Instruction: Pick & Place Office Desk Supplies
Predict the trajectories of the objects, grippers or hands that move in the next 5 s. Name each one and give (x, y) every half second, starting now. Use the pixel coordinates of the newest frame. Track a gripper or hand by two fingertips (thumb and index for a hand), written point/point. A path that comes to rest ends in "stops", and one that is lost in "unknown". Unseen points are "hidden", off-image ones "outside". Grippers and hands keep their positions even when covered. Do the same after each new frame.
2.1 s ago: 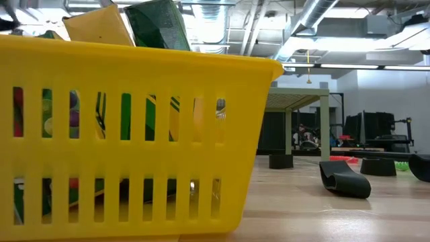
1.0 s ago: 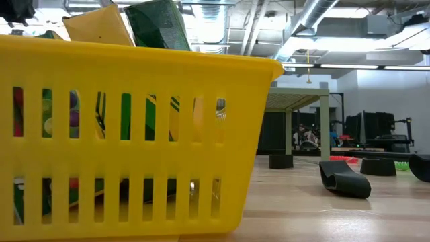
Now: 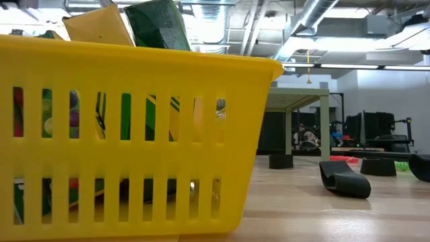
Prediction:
right gripper: outside outside outside (203, 57)/(223, 52) (197, 76)/(215, 73) (192, 88)/(210, 87) (196, 73)/(216, 70) outside outside outside outside
human hand: outside outside outside outside outside outside outside outside (268, 145)/(267, 151) (335, 145)/(335, 152) (370, 151)/(367, 158)

